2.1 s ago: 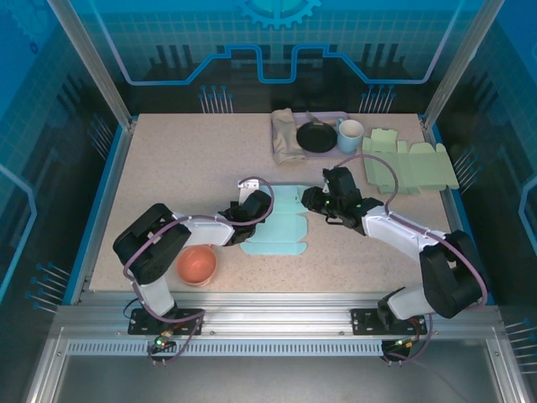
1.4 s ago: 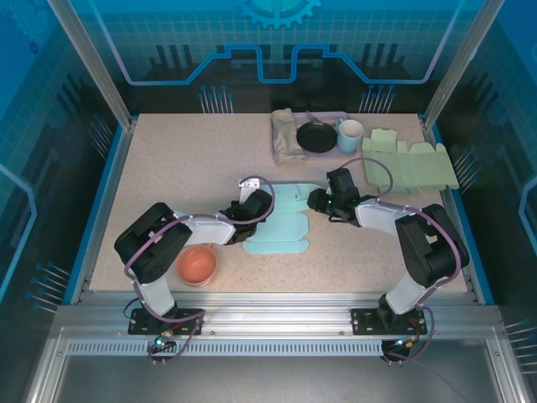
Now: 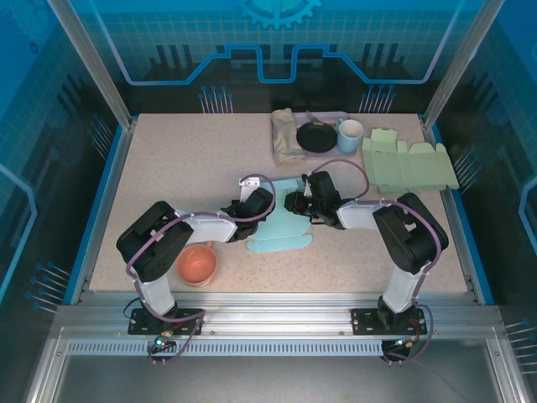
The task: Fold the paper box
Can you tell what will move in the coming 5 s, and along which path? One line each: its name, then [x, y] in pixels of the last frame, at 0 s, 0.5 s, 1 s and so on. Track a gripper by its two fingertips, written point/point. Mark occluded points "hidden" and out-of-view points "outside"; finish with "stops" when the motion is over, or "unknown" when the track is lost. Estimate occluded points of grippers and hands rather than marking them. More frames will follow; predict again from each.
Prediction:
robot's left gripper: [250, 201]/[251, 201] [250, 200]/[251, 200] [251, 200]/[252, 200] [251, 200]/[253, 200] [251, 200]/[253, 200] [251, 200]/[253, 200] [250, 201]/[252, 201] [255, 205]/[257, 205] [256, 208]/[258, 208] [262, 205]/[263, 205] [252, 211]/[253, 210]
robot's right gripper: [286, 202]/[292, 203] [299, 198]/[308, 198] [330, 183]/[339, 177] [316, 196]/[321, 188] [306, 201]/[310, 193] [298, 206]/[301, 198] [294, 199]/[300, 193] [298, 194]/[304, 189] [303, 191]/[307, 188] [313, 184]/[319, 182] [298, 192]/[309, 188]

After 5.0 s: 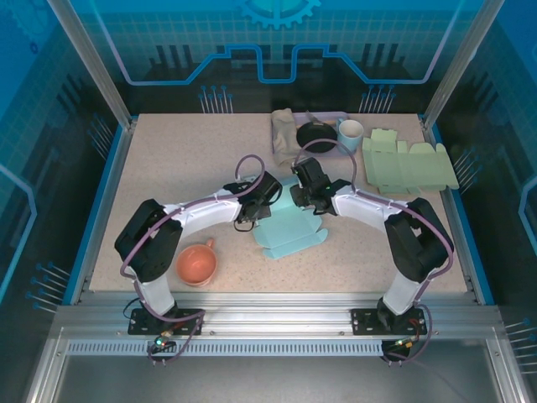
light blue paper box: [287, 217] [287, 218] [288, 218] [286, 221] [281, 222] [277, 222] [279, 220] [276, 220] [270, 221] [262, 231] [257, 243]
robot's left gripper: [252, 211]/[254, 210] [248, 214]/[250, 214] [248, 216]/[250, 216] [258, 211]/[259, 210] [245, 215]/[247, 215] [242, 217]/[243, 217] [241, 217]/[243, 216] [247, 213]/[248, 212] [239, 199]/[241, 198] [261, 200]/[262, 202] [262, 223]/[263, 226]
robot's right gripper: [298, 192]/[309, 188] [292, 196]/[303, 192] [294, 197]/[302, 193] [307, 190]/[316, 189] [294, 202]/[304, 198] [287, 204]/[298, 199] [287, 201]/[295, 196] [294, 197]/[300, 195] [295, 190]/[310, 186] [337, 203]/[354, 201] [330, 220]/[345, 218]

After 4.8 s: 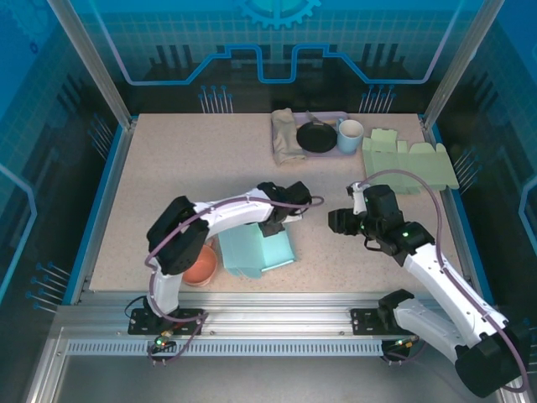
light blue paper box: [254, 245] [261, 241] [263, 240] [263, 240] [263, 240] [266, 241] [268, 242] [267, 242] [266, 240] [268, 229] [277, 231]
robot's left gripper: [264, 220]/[264, 221] [260, 219]/[261, 227] [259, 216]/[260, 226] [269, 194]/[274, 207] [247, 182]/[260, 193] [220, 214]/[239, 220] [229, 216]/[246, 220] [232, 215]/[250, 219] [247, 219]/[247, 219] [270, 204]/[270, 204] [282, 208]/[282, 208]
robot's right gripper: [332, 216]/[347, 213] [330, 224]/[346, 222] [330, 224]/[346, 222] [331, 223]/[346, 222] [328, 222]/[343, 218] [320, 226]/[334, 220] [318, 226]/[332, 221] [316, 228]/[330, 223] [315, 228]/[330, 222] [319, 224]/[334, 218] [319, 216]/[333, 213]

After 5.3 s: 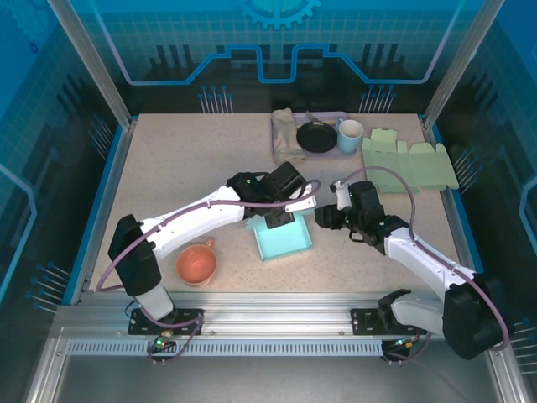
light blue paper box: [281, 233] [281, 233] [281, 236] [280, 239] [279, 242] [276, 234] [275, 228] [275, 228] [273, 232] [271, 235] [265, 242]
robot's left gripper: [283, 209]/[284, 210] [282, 208]/[282, 209] [279, 206]/[279, 206] [278, 213]/[278, 213] [277, 220]/[277, 220] [273, 213]/[274, 217] [191, 158]/[218, 154] [228, 187]/[249, 171] [241, 210]/[261, 196] [251, 210]/[267, 199] [240, 230]/[256, 220]
robot's right gripper: [317, 212]/[330, 209] [325, 206]/[338, 203] [308, 211]/[317, 205] [299, 221]/[305, 209] [297, 227]/[299, 218] [298, 223]/[298, 223] [297, 215]/[297, 215] [297, 216]/[297, 216] [294, 219]/[294, 219] [292, 223]/[292, 223] [291, 237]/[293, 224]

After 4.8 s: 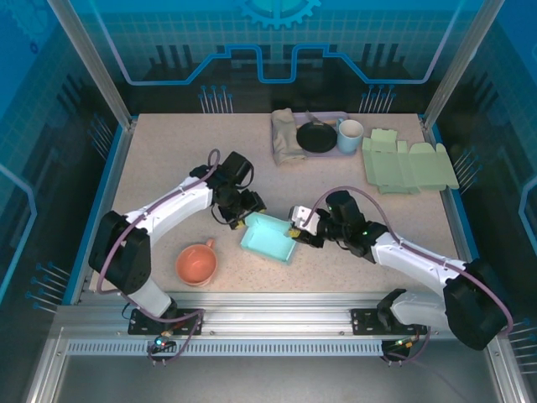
light blue paper box: [270, 238] [264, 244] [262, 246] [262, 247] [260, 246] [265, 232] [267, 227] stops
robot's left gripper: [245, 223]/[261, 213] [238, 233]/[254, 223] [233, 239]/[251, 228] [230, 240]/[250, 228] [228, 244]/[249, 232] [234, 235]/[255, 225] [233, 221]/[257, 212] [239, 218]/[266, 214] [237, 220]/[264, 214] [238, 230]/[263, 221] [240, 233]/[262, 223]
robot's right gripper: [291, 231]/[293, 222] [294, 234]/[300, 219] [298, 222]/[316, 215] [287, 235]/[308, 237] [280, 244]/[301, 247] [287, 223]/[308, 226] [289, 218]/[309, 221] [288, 218]/[308, 220] stops

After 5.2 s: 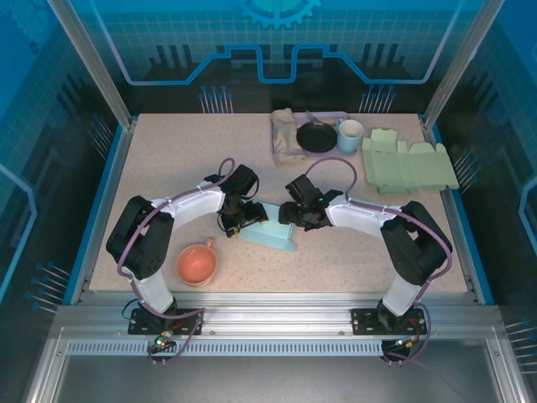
robot's right gripper: [286, 217]/[305, 220] [291, 223]/[310, 225] [284, 238]/[302, 240] [277, 242]/[292, 245] [280, 242]/[291, 245] [281, 242]/[292, 244] [282, 242]/[291, 243] [282, 242]/[292, 242] [283, 241]/[291, 238] [284, 244]/[292, 239] [290, 229]/[300, 225]

